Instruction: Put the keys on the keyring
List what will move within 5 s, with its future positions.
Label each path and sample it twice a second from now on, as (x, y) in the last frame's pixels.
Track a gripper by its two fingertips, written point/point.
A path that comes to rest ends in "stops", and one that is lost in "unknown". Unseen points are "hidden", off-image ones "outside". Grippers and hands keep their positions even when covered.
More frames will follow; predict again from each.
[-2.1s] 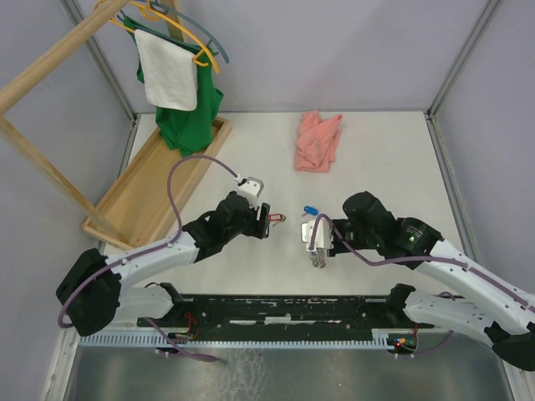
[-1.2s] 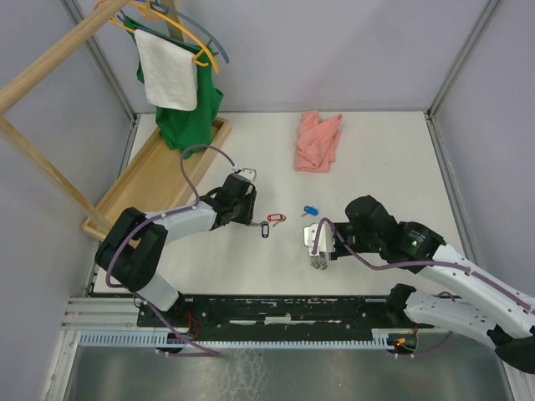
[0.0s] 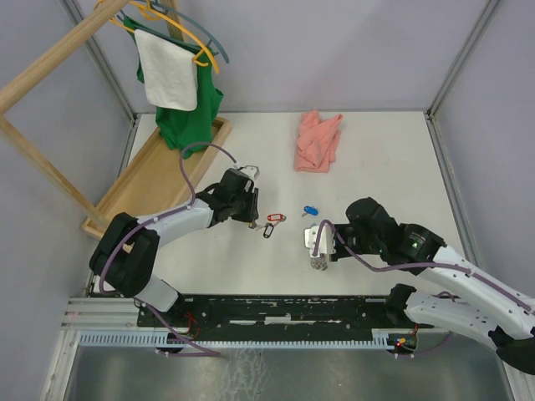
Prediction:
key with yellow tag: (252, 225) (252, 226) (255, 226) (254, 233) (251, 239) (249, 242) stops
robot's left gripper: (251, 215)/(257, 216) (249, 219)/(255, 220) (255, 221)/(255, 221) (254, 219)/(254, 219) (249, 229)/(249, 229) (251, 235)/(251, 235) (250, 232)/(256, 235) (250, 226)/(264, 231) (252, 231)/(261, 235) (256, 234)/(260, 236) (258, 236)/(258, 236)

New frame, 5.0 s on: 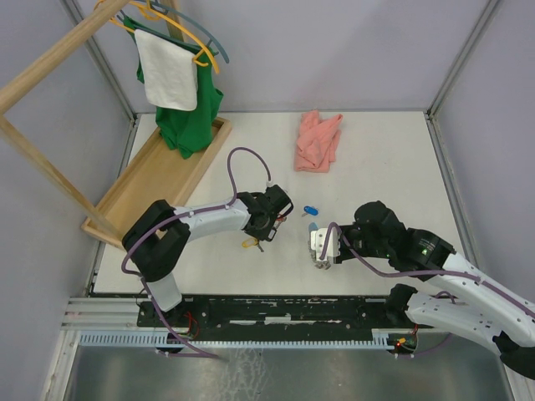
key with yellow tag: (252, 245) (250, 245) (254, 242) (259, 240) (261, 237) stops
robot's left gripper: (258, 235)/(259, 236) (256, 236)/(256, 236) (252, 230)/(252, 230) (254, 229)/(254, 229) (252, 231)/(252, 231) (247, 236)/(248, 237) (248, 230)/(252, 231) (243, 229)/(251, 231) (247, 231)/(251, 232) (251, 233)/(252, 233) (252, 234)/(252, 234)

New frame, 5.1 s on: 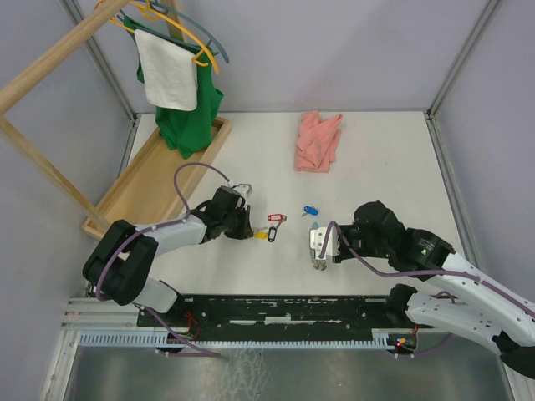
key with yellow tag: (259, 234) (259, 230) (269, 230) (281, 232) (294, 237) (300, 240) stops
metal keyring bunch with blue tab: (318, 251) (319, 250) (318, 248) (314, 245) (310, 245) stops
robot's left gripper: (252, 234)/(252, 234) (253, 223)/(253, 223) (264, 212)/(264, 212) (283, 229)/(283, 229) (295, 233)/(295, 233) (302, 238)/(302, 238) stops
robot's right gripper: (323, 239)/(323, 239) (323, 239)/(323, 239) (322, 236)/(322, 236) (318, 230)/(318, 230) (314, 234)/(314, 234) stops

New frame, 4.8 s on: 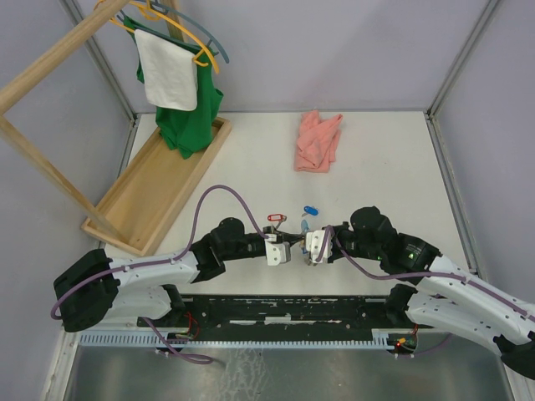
metal keyring bunch with blue tab: (308, 245) (309, 245) (309, 245) (310, 245) (311, 246) (311, 247) (308, 248) (305, 247) (298, 246) stops
robot's left gripper: (304, 237)/(304, 237) (305, 237)/(305, 237) (307, 238)/(307, 238) (308, 239)/(308, 239) (310, 242)/(310, 242) (309, 239)/(309, 239) (304, 242)/(304, 242) (302, 241)/(303, 244) (282, 235)/(284, 242) (290, 233)/(291, 239) (296, 236)/(296, 241)
robot's right gripper: (312, 236)/(312, 236) (311, 236)/(311, 236) (312, 237)/(312, 237) (313, 239)/(313, 239) (314, 240)/(314, 240) (314, 240)/(314, 240) (309, 239)/(309, 239) (301, 235)/(301, 235) (301, 234)/(301, 234) (299, 236)/(299, 236) (298, 238)/(298, 238)

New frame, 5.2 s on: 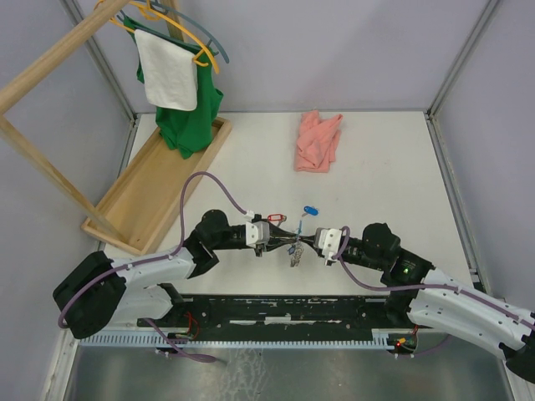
robot's left gripper: (296, 237)/(296, 240) (297, 238)/(297, 238) (292, 232)/(292, 232) (292, 238)/(292, 238) (293, 240)/(293, 240) (294, 240)/(294, 240) (293, 243)/(293, 243) (293, 246)/(293, 246) (293, 247)/(293, 247) (294, 247)/(294, 247) (291, 237)/(291, 240)
robot's right gripper: (299, 238)/(299, 238) (299, 238)/(299, 238) (303, 240)/(304, 229) (299, 240)/(299, 230) (296, 239)/(296, 234) (293, 239)/(293, 235) (294, 240)/(294, 236) (297, 243)/(297, 238) stops

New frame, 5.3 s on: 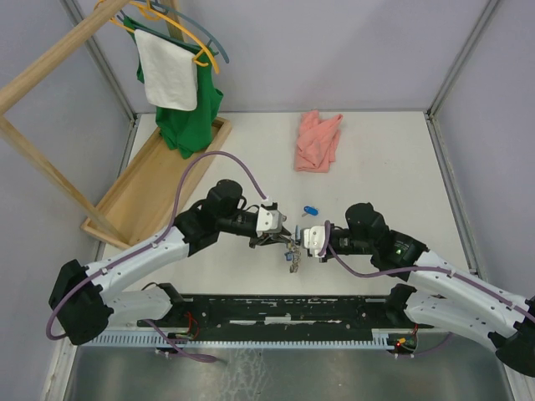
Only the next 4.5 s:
robot's right gripper: (296, 242)/(296, 242) (296, 242)/(296, 242) (297, 236)/(297, 236) (299, 235)/(300, 232) (301, 239)/(302, 232) (299, 243)/(299, 236) (298, 241)/(298, 241) (300, 239)/(300, 239) (300, 235)/(300, 235) (304, 238)/(304, 233)

